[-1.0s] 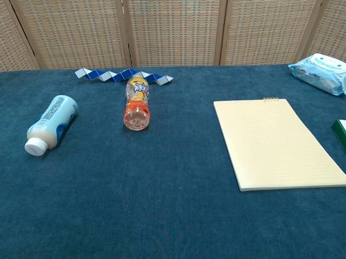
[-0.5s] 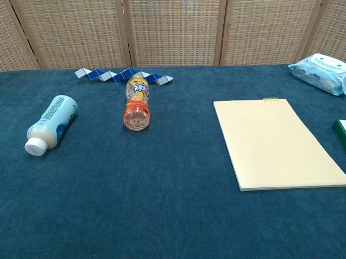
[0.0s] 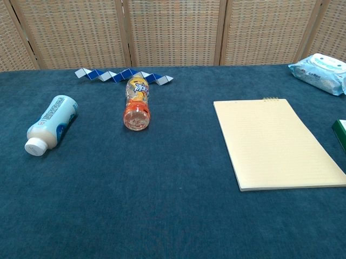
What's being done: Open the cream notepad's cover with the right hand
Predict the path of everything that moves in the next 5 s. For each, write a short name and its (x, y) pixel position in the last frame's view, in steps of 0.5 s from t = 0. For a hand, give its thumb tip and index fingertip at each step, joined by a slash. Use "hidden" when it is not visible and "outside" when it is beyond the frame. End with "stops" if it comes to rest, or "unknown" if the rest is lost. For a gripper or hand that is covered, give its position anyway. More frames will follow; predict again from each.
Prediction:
cream spiral notepad: (274, 145) (274, 145) (274, 145) (273, 143) (273, 141) (263, 132) (258, 124) (257, 123) (258, 124) (265, 143) (273, 163)
five-fingered robot hand: outside (345, 178)/(319, 147) (334, 188)/(307, 159) (323, 183)/(300, 159) (321, 181)/(298, 159) (306, 161)/(285, 139) (290, 134)/(272, 112) (282, 122)/(269, 103) (286, 123)/(282, 116) (308, 139)/(304, 134) (327, 161)/(323, 153)

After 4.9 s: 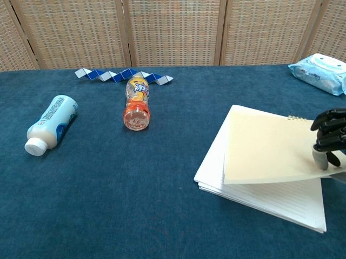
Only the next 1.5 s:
cream spiral notepad: (272, 163) (275, 163) (279, 137) (281, 139)
five-fingered robot hand: (329, 174)/(324, 168) (320, 108)/(319, 92) (335, 49)/(342, 39) outside

